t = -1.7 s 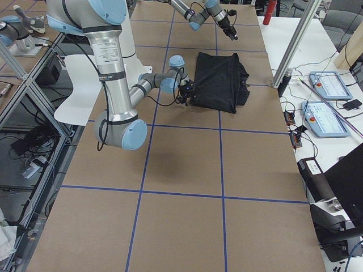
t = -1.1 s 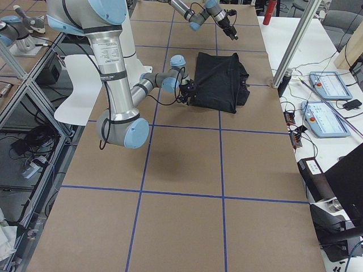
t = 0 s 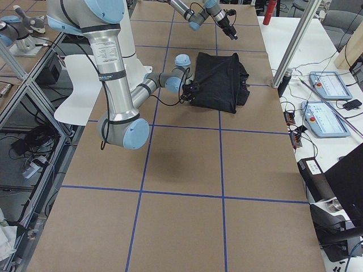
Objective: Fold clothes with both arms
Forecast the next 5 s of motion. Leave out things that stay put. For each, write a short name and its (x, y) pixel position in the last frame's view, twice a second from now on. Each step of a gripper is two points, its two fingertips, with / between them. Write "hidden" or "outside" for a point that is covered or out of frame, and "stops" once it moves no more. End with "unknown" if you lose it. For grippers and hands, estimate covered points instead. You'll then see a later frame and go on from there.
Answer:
black shirt: (219, 82) (219, 82) (219, 82) (219, 82) (219, 82) (207, 85) (196, 89) (184, 93) stops
robot's left gripper: (233, 40)/(236, 39) (233, 40)/(236, 39) (233, 40)/(236, 39) (233, 40)/(236, 40) (232, 40)/(236, 40) (232, 40)/(236, 40) (232, 40)/(236, 40) (232, 40)/(235, 39) (223, 43)/(227, 42) (199, 51)/(203, 50) (188, 57)/(191, 59)
robot's right gripper: (192, 103)/(192, 103) (193, 102)/(193, 102) (198, 99)/(190, 105) (199, 98)/(189, 105) (195, 102)/(192, 104) (192, 101)/(192, 101) (176, 97)/(175, 97) (145, 87)/(144, 88) (142, 87)/(133, 91) (163, 85)/(151, 91) (186, 84)/(174, 90)

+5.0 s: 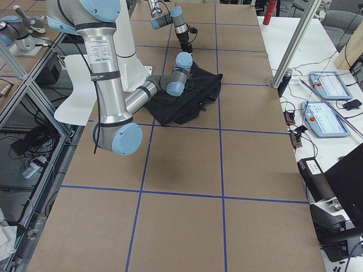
black shirt: (183, 93) (183, 93) (183, 93) (187, 92) (196, 90) (204, 88) (209, 87) (213, 87) stops
robot's left gripper: (188, 57)/(191, 58) (187, 61)/(190, 62) (188, 63)/(190, 64) (189, 64)/(189, 64) (200, 61)/(200, 61) (230, 61)/(230, 61) (248, 65)/(248, 65) (248, 58)/(252, 59) (237, 52)/(240, 53) (229, 48)/(232, 50) (229, 48)/(232, 50)
robot's right gripper: (185, 84)/(173, 90) (190, 83)/(178, 90) (190, 83)/(178, 90) (190, 84)/(178, 90) (190, 83)/(179, 90) (193, 81)/(181, 88) (198, 80)/(186, 87) (198, 80)/(187, 89) (182, 80)/(177, 87) (173, 84)/(172, 87) (173, 87)/(173, 89)

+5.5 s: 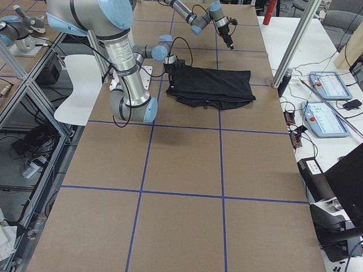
robot's right gripper: (173, 89)/(173, 91) (173, 90)/(173, 90) (173, 93)/(173, 93) (165, 102)/(165, 102) (170, 100)/(169, 102) (178, 90)/(170, 98) (181, 93)/(172, 99) (181, 97)/(172, 103) (181, 99)/(172, 104) stops

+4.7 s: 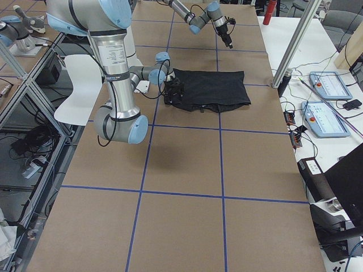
robot's left gripper: (228, 47)/(231, 49) (227, 47)/(231, 49) (227, 47)/(231, 48) (226, 45)/(230, 46) (207, 49)/(212, 47) (183, 62)/(188, 61) (173, 66)/(177, 67) (171, 68)/(174, 68) (168, 69)/(171, 69) stops
robot's right gripper: (181, 100)/(173, 105) (181, 100)/(176, 103) (180, 100)/(179, 101) (180, 99)/(179, 99) stops

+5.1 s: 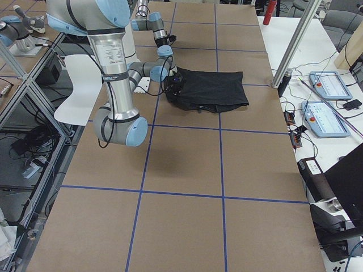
black shirt: (206, 90) (202, 87) (208, 88) (215, 89) (217, 90) (219, 90) stops
robot's left gripper: (168, 66)/(168, 66) (169, 52)/(170, 52) (201, 49)/(201, 49) (221, 57)/(222, 57) (238, 61)/(243, 61) (239, 57)/(247, 56) (233, 45)/(235, 47) (227, 25)/(225, 30) (222, 5)/(216, 11) outside/(212, 2) outside
robot's right gripper: (178, 96)/(177, 97) (175, 89)/(174, 89) (195, 82)/(193, 83) (215, 88)/(214, 89) (240, 93)/(234, 98) (243, 85)/(233, 94) (242, 99)/(235, 110) (236, 137)/(236, 151) (220, 173)/(224, 190) (206, 185)/(211, 204) (207, 183)/(211, 202)

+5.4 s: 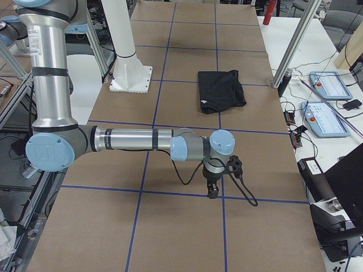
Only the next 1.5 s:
robot's right gripper: (206, 177)/(210, 196) (204, 174)/(208, 192) (201, 165)/(205, 184) (200, 165)/(203, 183)

